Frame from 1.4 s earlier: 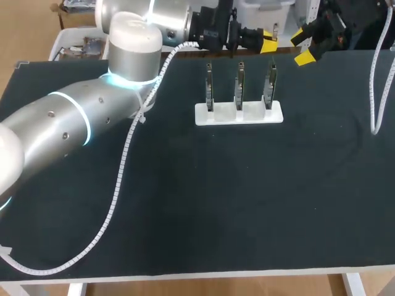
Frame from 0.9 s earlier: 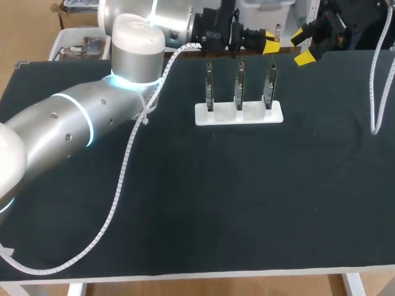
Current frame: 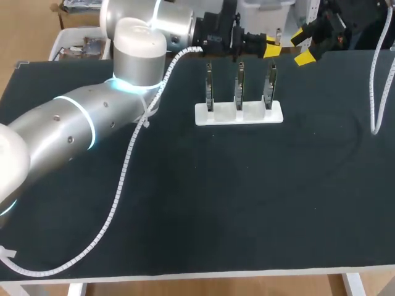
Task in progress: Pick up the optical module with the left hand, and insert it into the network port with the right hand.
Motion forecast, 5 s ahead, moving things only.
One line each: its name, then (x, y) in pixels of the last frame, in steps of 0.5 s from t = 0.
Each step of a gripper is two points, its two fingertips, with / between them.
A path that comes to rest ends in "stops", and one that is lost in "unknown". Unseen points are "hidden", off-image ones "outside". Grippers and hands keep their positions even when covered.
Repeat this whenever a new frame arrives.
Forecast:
robot's right gripper: (297, 61)/(292, 44) (297, 61)/(292, 44) (297, 61)/(292, 44) (290, 54)/(289, 36) (284, 49)/(283, 29) (282, 46)/(280, 25) (282, 44)/(278, 24) (281, 44)/(276, 25) (280, 44)/(275, 24) (278, 39)/(275, 29) (277, 36)/(276, 33)

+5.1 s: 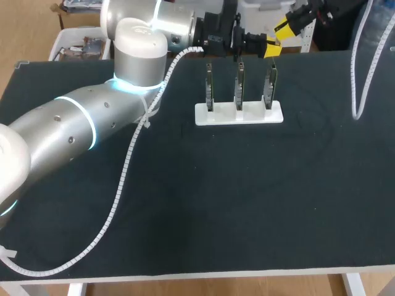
robot's left gripper: (279, 47)/(280, 50) (279, 40)/(280, 57) (273, 34)/(275, 56) (255, 21)/(256, 43) (249, 28)/(250, 51) (246, 30)/(249, 51) (251, 39)/(255, 59) (254, 43)/(258, 63) (253, 44)/(258, 64) (254, 48)/(259, 67) (255, 48)/(260, 68)

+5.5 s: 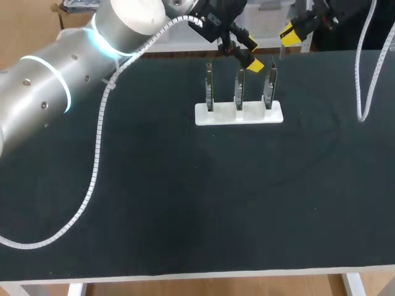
small silver optical module: (283, 49) (282, 51) (280, 53) (279, 55) (279, 57) (279, 58) (278, 57) stops
robot's right gripper: (282, 42)/(281, 39) (279, 43)/(278, 40) (276, 43)/(275, 40) (278, 47)/(277, 45) (278, 50)/(276, 47) (279, 50)/(278, 47) (277, 50)/(276, 47) stops

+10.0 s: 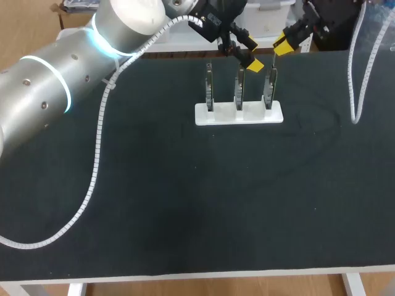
robot's right gripper: (276, 51)/(275, 48) (275, 51)/(274, 48) (274, 50)/(273, 47) (275, 50)/(274, 47) (275, 52)/(274, 49) (275, 53)/(274, 49) (277, 58)/(272, 40) (284, 50)/(280, 32) (295, 50)/(289, 32) (294, 43)/(292, 39) (290, 41)/(290, 41)

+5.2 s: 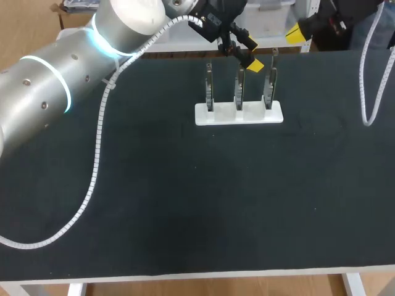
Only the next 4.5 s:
small silver optical module: (274, 59) (274, 59) (274, 60) (274, 63) (274, 66) (273, 70) (273, 73) stops
robot's right gripper: (287, 40)/(287, 39) (276, 41)/(276, 41) (273, 43)/(273, 43) (272, 47)/(272, 47) (271, 53)/(271, 53) (271, 58)/(271, 58) (270, 60)/(270, 60) stops

